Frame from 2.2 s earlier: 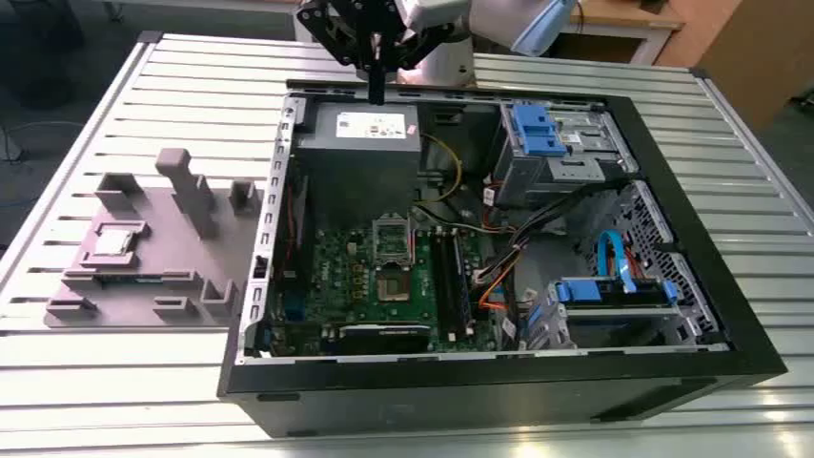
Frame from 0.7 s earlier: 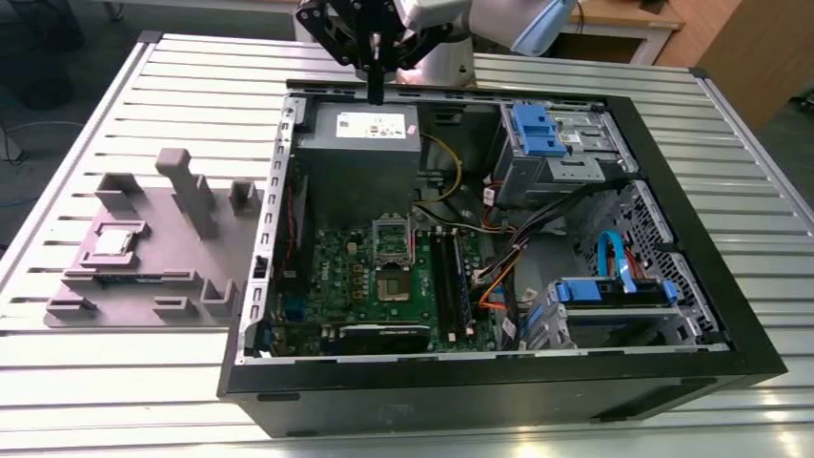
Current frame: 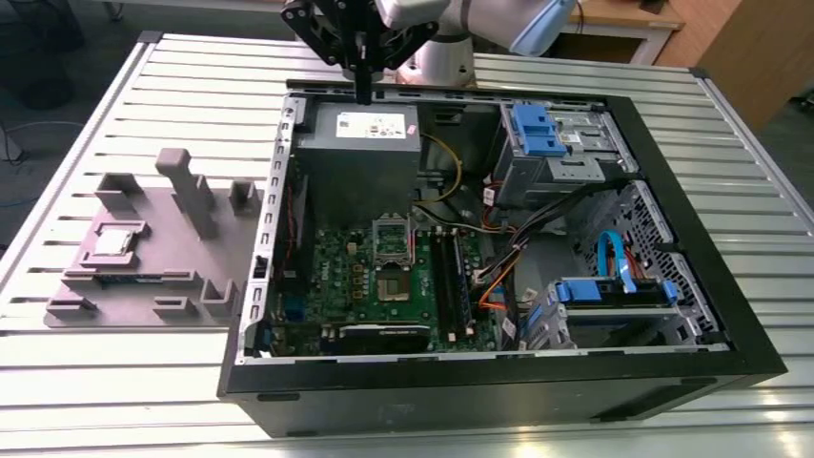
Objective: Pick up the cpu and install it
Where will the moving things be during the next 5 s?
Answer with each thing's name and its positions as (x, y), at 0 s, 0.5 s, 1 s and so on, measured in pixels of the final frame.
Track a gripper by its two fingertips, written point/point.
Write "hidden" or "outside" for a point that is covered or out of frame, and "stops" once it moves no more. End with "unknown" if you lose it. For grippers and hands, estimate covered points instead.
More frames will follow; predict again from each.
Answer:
gripper: (368, 105)/(367, 105) (355, 105)/(355, 105) (339, 106)/(338, 106) (321, 107)/(320, 107) (308, 107)/(307, 107) (307, 107)/(306, 107) (307, 107)/(306, 107) (304, 107)/(304, 107) (297, 107)/(297, 107) stops

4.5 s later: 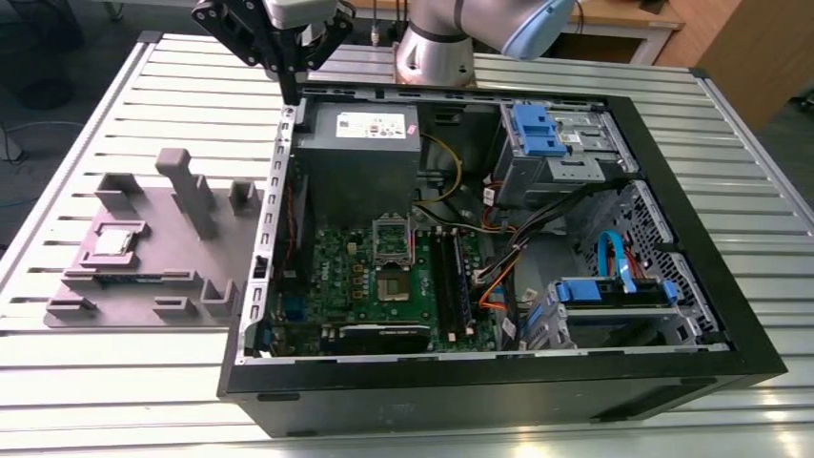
gripper: (297, 107)/(296, 107) (297, 107)/(296, 107) (295, 107)/(295, 107) (289, 107)/(288, 107) (281, 108)/(280, 108) (274, 108)/(274, 108) (268, 108)/(268, 108) (264, 108)/(264, 108) (259, 108)/(258, 108) stops

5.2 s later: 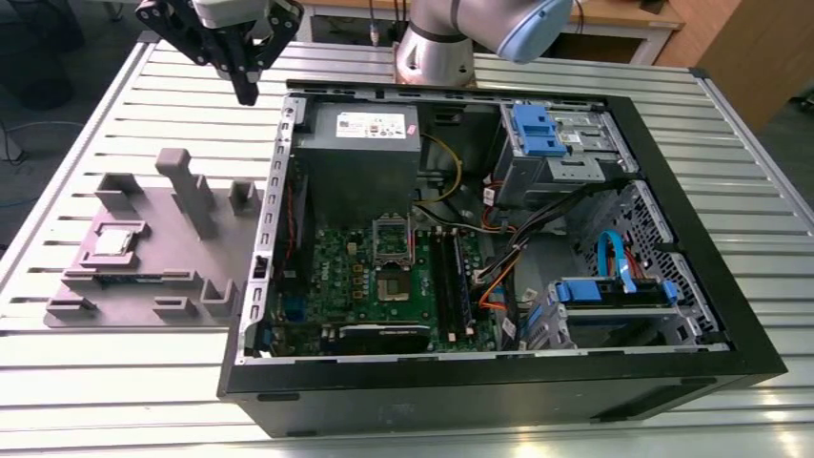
gripper: (253, 108)/(252, 108) (252, 108)/(252, 108) (248, 108)/(248, 108) (242, 109)/(241, 109) (234, 113)/(234, 113) (223, 117)/(223, 117) (211, 121)/(210, 121) (199, 125)/(199, 125) (191, 127)/(190, 127) stops

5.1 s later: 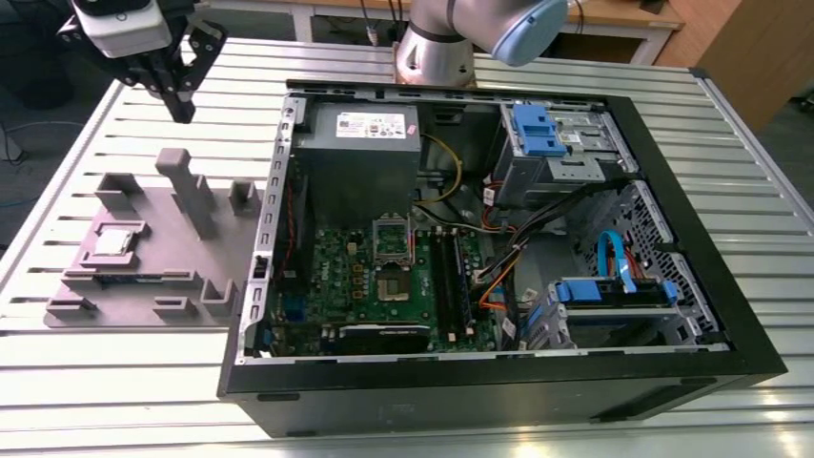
gripper: (189, 127)/(189, 127) (186, 128)/(185, 128) (178, 129)/(177, 128) (176, 129)/(175, 129) (175, 129)/(175, 129) (173, 130)/(173, 130) (172, 130)/(172, 130) (170, 130)/(170, 130) stops

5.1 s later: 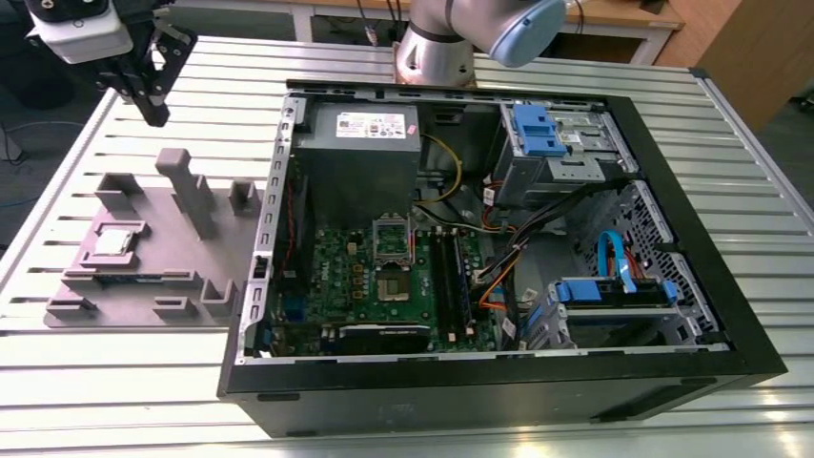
gripper: (164, 132)/(163, 131) (161, 132)/(161, 132) (157, 132)/(157, 132) (150, 134)/(149, 134) (142, 137)/(142, 137) (137, 142)/(137, 142) (135, 146)/(134, 146) (131, 150)/(130, 150) (127, 154)/(127, 154) (122, 158)/(122, 158) (117, 162)/(117, 162)

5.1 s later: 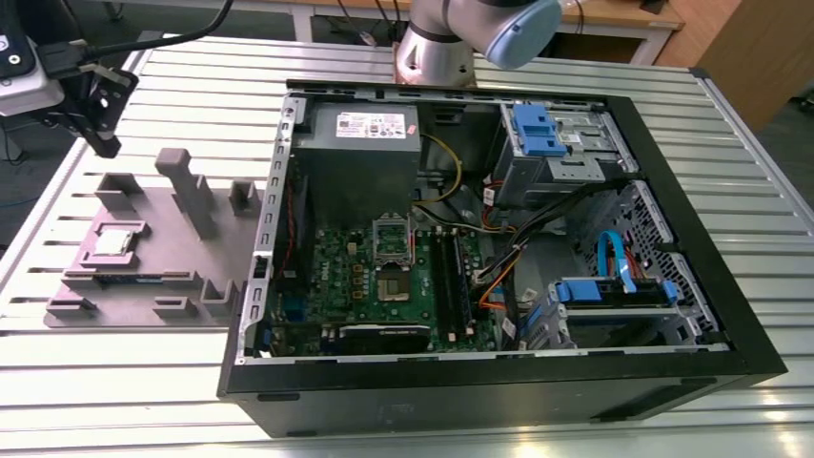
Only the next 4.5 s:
gripper: (117, 163)/(116, 163) (115, 169)/(114, 169) (111, 175)/(111, 175) (108, 182)/(107, 182) (105, 189)/(104, 189) (104, 192)/(103, 192) (104, 192)/(103, 192) (104, 192)/(103, 192) (100, 193)/(100, 193) (98, 196)/(97, 196)

